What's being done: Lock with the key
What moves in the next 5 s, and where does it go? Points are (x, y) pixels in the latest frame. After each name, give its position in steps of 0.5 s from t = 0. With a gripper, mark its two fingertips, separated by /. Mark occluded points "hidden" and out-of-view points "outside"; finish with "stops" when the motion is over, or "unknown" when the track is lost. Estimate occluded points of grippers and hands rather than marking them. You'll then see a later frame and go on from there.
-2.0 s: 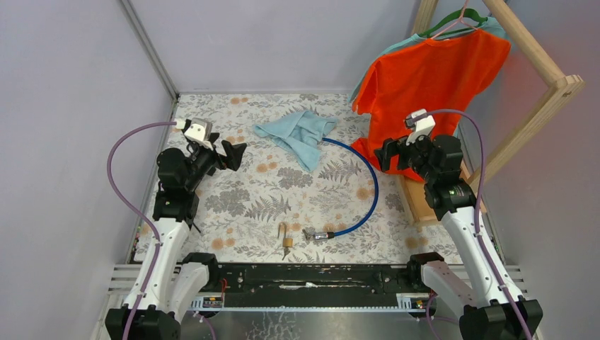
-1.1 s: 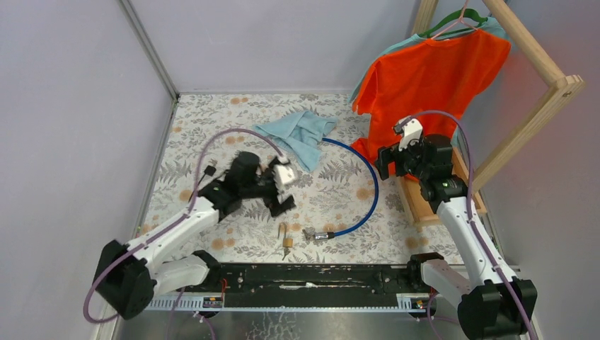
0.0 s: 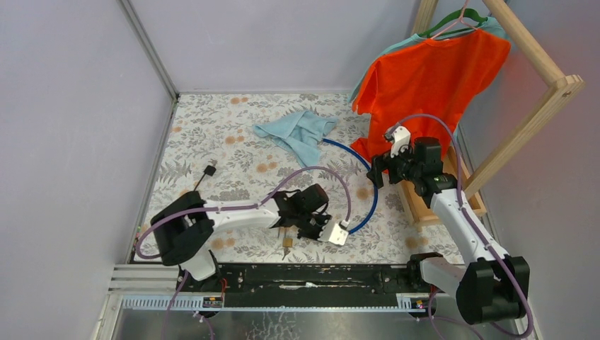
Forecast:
blue cable lock: (347, 192) (347, 192) (347, 192) (347, 194) (348, 205) (341, 200) stops
robot's left gripper: (321, 238)/(321, 240) (306, 233)/(301, 241) (320, 232)/(311, 250) (319, 240)/(315, 249) (307, 215)/(305, 222) (297, 192)/(291, 208) (280, 181)/(280, 202) (293, 207)/(291, 228) (292, 205)/(292, 225) (295, 177)/(298, 195) (283, 166)/(290, 186)
robot's right gripper: (368, 174)/(389, 163) (347, 170)/(365, 160) (350, 163)/(360, 156) (361, 168)/(363, 166) (373, 194)/(377, 192) (363, 186)/(377, 177) (364, 172)/(372, 167) (370, 174)/(373, 172) (372, 179)/(375, 177) (372, 191)/(380, 188) (369, 195)/(383, 189)

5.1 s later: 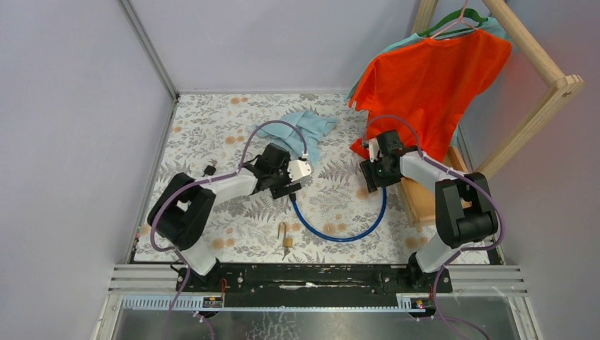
blue cable lock: (338, 204) (337, 203) (339, 203) (340, 203) (343, 204) (342, 203) (340, 203) (332, 202) (321, 198) stops
robot's left gripper: (277, 169)/(285, 189) (269, 179)/(281, 198) (272, 192)/(284, 208) (286, 193)/(297, 204) (296, 188)/(307, 195) (298, 188)/(308, 195) (300, 188)/(305, 191) (293, 184)/(298, 187) (301, 167)/(306, 170) (306, 163)/(310, 166) (306, 164)/(311, 167)
robot's right gripper: (370, 191)/(383, 185) (374, 185)/(386, 181) (378, 182)/(389, 178) (379, 181)/(385, 179) (378, 184)/(384, 182) (378, 184)/(384, 183) (379, 184)/(382, 183) (366, 181)/(369, 181) (337, 173)/(339, 171) (326, 177)/(327, 176) (326, 178)/(327, 177)

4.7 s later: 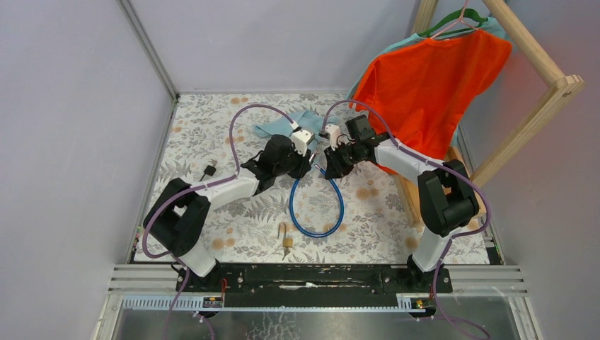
blue cable lock: (317, 196) (316, 199) (316, 200) (316, 200) (316, 194) (316, 195) (316, 197) (323, 196) (334, 192) (331, 187) (329, 182)
robot's left gripper: (306, 164)/(311, 167) (306, 167)/(310, 170) (306, 168)/(311, 171) (309, 169)/(313, 173) (310, 162)/(314, 166) (304, 164)/(309, 167) (302, 167)/(307, 169) (308, 166)/(312, 169) (315, 163)/(322, 171) (319, 161)/(323, 167) (322, 159)/(324, 164)
robot's right gripper: (326, 177)/(327, 176) (326, 180)/(328, 178) (325, 181)/(327, 179) (327, 180)/(329, 179) (325, 172)/(327, 171) (321, 171)/(322, 169) (317, 173)/(319, 172) (321, 171)/(321, 171) (329, 165)/(329, 165) stops

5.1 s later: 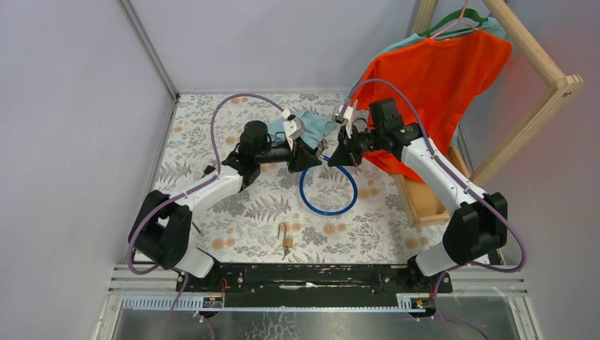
blue cable lock: (328, 181) (323, 182) (321, 190) (322, 191) (323, 193) (324, 196) stops
small silver keys: (323, 144) (323, 150) (325, 165) (326, 165) (329, 171) (331, 176) (332, 177) stops
robot's left gripper: (322, 157)/(323, 161) (317, 158)/(318, 164) (321, 174)/(322, 180) (322, 171)/(323, 177) (325, 175)/(326, 182) (328, 182)/(329, 188) stops
robot's right gripper: (328, 162)/(328, 162) (323, 163)/(323, 163) (326, 181)/(326, 180) (327, 177)/(327, 176) (326, 183)/(328, 172) (337, 175)/(343, 157) (334, 174)/(338, 162) (333, 176)/(334, 172) (334, 177)/(334, 177) (336, 177)/(335, 173) (339, 186)/(337, 168)

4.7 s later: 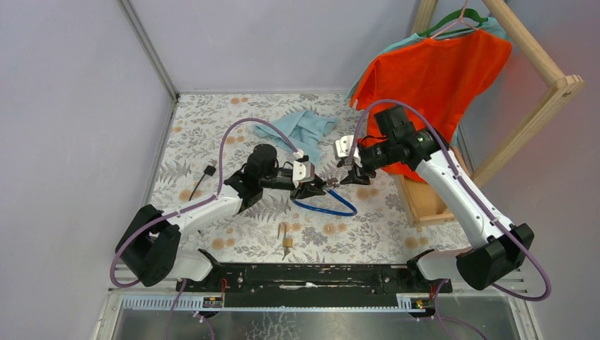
blue cable lock: (323, 198) (323, 198) (323, 198) (323, 198) (324, 197) (324, 195) (321, 194) (317, 193) (308, 188) (301, 184) (297, 175)
small silver keys: (334, 181) (333, 180) (332, 181) (332, 181) (334, 179) (339, 178) (349, 169) (354, 163) (348, 170) (342, 177) (338, 198)
robot's left gripper: (327, 185)/(327, 192) (327, 185)/(327, 192) (327, 185)/(327, 191) (326, 184)/(327, 191) (327, 180)/(328, 187) (328, 178)/(328, 185) (317, 177)/(318, 184) (310, 174)/(310, 181) (296, 172)/(297, 178) (283, 164)/(286, 169) (279, 151)/(282, 155)
robot's right gripper: (341, 182)/(337, 167) (334, 187)/(334, 172) (330, 183)/(330, 177) (331, 178)/(331, 178) (334, 175)/(334, 175) (338, 173)/(338, 173) (352, 160)/(352, 160) (352, 158)/(352, 158) (349, 154)/(349, 154) (342, 173)/(342, 173) (336, 195)/(336, 195)

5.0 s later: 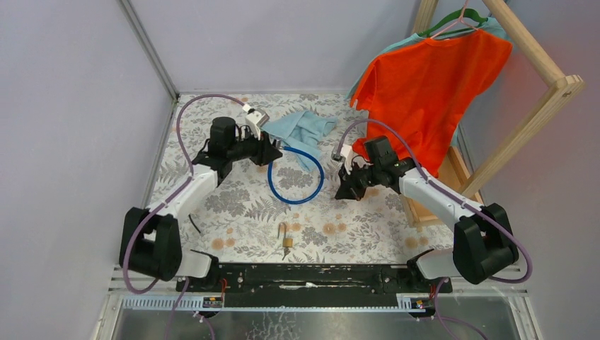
blue cable lock: (296, 174) (308, 182) (319, 179) (326, 177) stops
small silver keys: (337, 199) (337, 208) (333, 215) (331, 221) stops
thin black cable lock: (200, 194) hidden hidden hidden hidden (200, 194) (200, 194) (209, 193) (234, 191) (258, 188) (263, 186)
robot's left gripper: (278, 150)/(282, 152) (286, 160)/(289, 159) (301, 154)/(305, 154) (288, 146)/(301, 147) (227, 140)/(247, 147) (203, 161)/(220, 166) (201, 165)/(214, 169) (214, 171)/(221, 173) (262, 161)/(267, 167) (282, 162)/(285, 170) (292, 167)/(294, 176)
robot's right gripper: (336, 196)/(336, 196) (336, 205)/(336, 205) (338, 210)/(338, 210) (328, 221)/(330, 214) (327, 212)/(333, 195) (327, 211)/(333, 194) (328, 212)/(333, 195) (328, 212)/(334, 196) (319, 182)/(329, 171) (300, 158)/(309, 155) (287, 168)/(293, 168)

